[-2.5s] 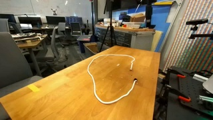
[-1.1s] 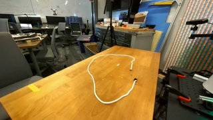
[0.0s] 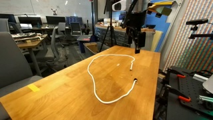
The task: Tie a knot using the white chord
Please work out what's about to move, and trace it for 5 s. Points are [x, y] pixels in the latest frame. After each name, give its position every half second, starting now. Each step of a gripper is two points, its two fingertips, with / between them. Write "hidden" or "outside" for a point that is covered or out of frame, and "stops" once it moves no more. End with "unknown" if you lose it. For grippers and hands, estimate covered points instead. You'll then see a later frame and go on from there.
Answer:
white cord: [111, 78] [111, 78] [111, 78] [111, 78] [111, 78] [111, 78] [111, 77] [112, 73] [115, 66] [121, 60] [122, 60]
gripper: [130, 44]/[136, 53] [126, 45]/[132, 54] [113, 59]/[120, 67] [114, 72]/[126, 79] [123, 78]/[136, 86] [127, 80]/[134, 86] [128, 82]/[129, 83] [133, 71]/[134, 72] [136, 51]/[136, 51] [153, 44]/[153, 45] [153, 48]/[153, 48]

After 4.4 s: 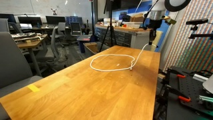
white cord: [121, 60] [122, 60] [120, 61] [118, 62] stops
gripper: [150, 44]/[150, 45] [154, 47]/[154, 47] [148, 52]/[147, 55] [143, 54]/[143, 60] [142, 55]/[138, 60] [142, 56]/[135, 60] [137, 63]/[129, 66] [137, 64]/[129, 67] [132, 68]/[126, 70] [129, 73]/[127, 73] [125, 71]/[124, 72]

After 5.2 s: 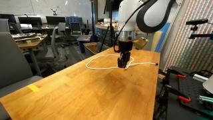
gripper: [124, 69]/[123, 69] [132, 63]/[130, 67] [129, 62]/[122, 67] [131, 63]/[123, 67] [136, 66]/[126, 68] [132, 60]/[122, 62] [132, 62]/[122, 64] [130, 68]/[122, 69] [125, 68]/[122, 68] [121, 69]/[121, 69] [107, 77]/[107, 78]

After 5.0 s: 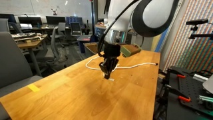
white cord: [115, 66] [107, 79] [106, 75] [112, 64] [113, 65] stops
gripper: [107, 77]/[107, 78] outside [95, 89]/[95, 90] [100, 50]/[100, 50] [104, 56]/[104, 56] [101, 61]/[101, 62] [100, 62]/[100, 62] [101, 60]/[100, 63] [109, 54]/[106, 60] [110, 58]/[108, 62] [107, 60]/[106, 62]

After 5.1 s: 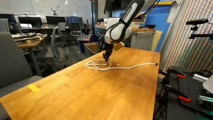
white cord: [113, 66] [113, 66] [112, 66] [109, 67] [109, 72] stops
gripper: [107, 61]/[106, 61] [106, 61]/[106, 61] [103, 62]/[103, 62] [95, 55]/[95, 56] [98, 69]/[97, 69] [99, 75]/[97, 76] [99, 61]/[95, 65] [107, 57]/[102, 63] [111, 60]/[106, 65] [112, 63]/[107, 68] [110, 65]/[107, 70]

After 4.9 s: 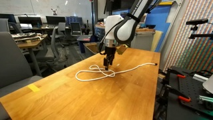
white cord: [108, 72] [108, 72] [108, 71] [110, 64] [122, 54] [128, 58] stops
gripper: [111, 65]/[107, 70] [108, 67]/[106, 68] [106, 61]/[106, 62] [113, 40]/[112, 40] [131, 29]/[130, 29] [142, 27]/[137, 28] [142, 37]/[134, 38] [141, 49]/[132, 50] [136, 51]/[127, 52] [136, 54]/[128, 54] [131, 57]/[124, 57]

